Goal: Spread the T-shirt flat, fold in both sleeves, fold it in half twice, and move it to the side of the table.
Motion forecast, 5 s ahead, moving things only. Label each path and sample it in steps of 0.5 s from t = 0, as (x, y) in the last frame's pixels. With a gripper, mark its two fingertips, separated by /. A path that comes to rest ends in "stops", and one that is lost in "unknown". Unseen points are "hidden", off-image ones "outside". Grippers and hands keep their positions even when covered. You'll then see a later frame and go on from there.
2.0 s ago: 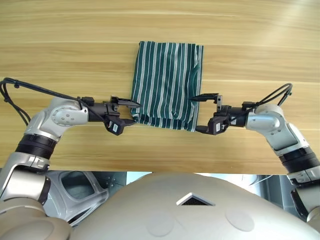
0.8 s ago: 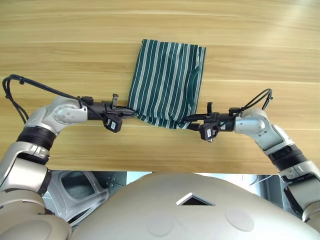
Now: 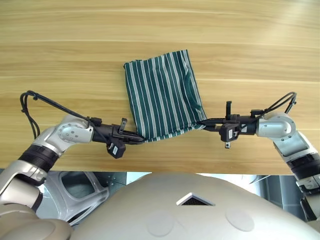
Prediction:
green striped T-shirt: (165, 96) (170, 108) (172, 107) (170, 100) (172, 88) (174, 80) (174, 78) (174, 76) (174, 76) (174, 76) (173, 83)
left gripper: (145, 139)/(145, 142) (144, 146)/(143, 148) (139, 126)/(138, 130) (138, 100)/(138, 103) (145, 75)/(147, 79) (139, 61)/(144, 66) (122, 44)/(135, 55) (89, 8)/(111, 15) (134, 15)/(144, 27) (156, 37)/(160, 43) (171, 53)/(172, 56)
right gripper: (197, 122)/(199, 127) (201, 139)/(203, 143) (204, 123)/(206, 128) (198, 95)/(199, 100) (196, 81)/(195, 86) (199, 73)/(198, 77) (217, 54)/(207, 62) (251, 26)/(233, 32) (194, 38)/(188, 49) (180, 58)/(178, 63) (169, 77)/(169, 79)

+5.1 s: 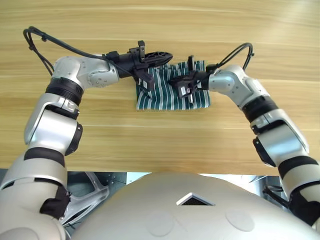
green striped T-shirt: (173, 86) (187, 101) (189, 104) (188, 107) (190, 111) (190, 111) (191, 107) (213, 93) (296, 92) (289, 89) (287, 87)
left gripper: (172, 55)/(173, 57) (169, 96)/(169, 99) (166, 100)/(165, 102) (162, 76)/(162, 78) (158, 64)/(159, 66) (154, 62)/(155, 64) (154, 60)/(155, 62) (153, 59)/(155, 61) (149, 58)/(150, 60) (140, 57)/(142, 58) (128, 56)/(130, 58)
right gripper: (168, 80)/(168, 83) (182, 96)/(182, 98) (185, 98)/(185, 100) (185, 101)/(185, 103) (190, 94)/(190, 96) (189, 78)/(189, 80) (173, 90)/(173, 92) (203, 78)/(202, 80) (308, 73)/(306, 74) (308, 71)/(306, 71) outside

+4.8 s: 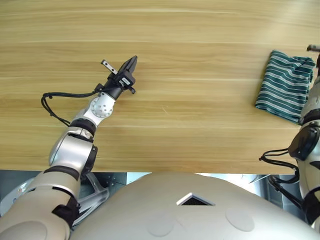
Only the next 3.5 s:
left gripper: (135, 56)/(138, 57) (117, 57)/(119, 58) (92, 52)/(94, 53) (85, 51)/(88, 51) (87, 51)/(90, 51) (88, 50)/(91, 51) (90, 50)/(93, 50) (93, 49)/(96, 50)
right gripper: outside (177, 74)/(176, 76) (194, 56)/(192, 56) (215, 47)/(212, 48) (223, 47)/(221, 48) (222, 48)/(220, 49) stops

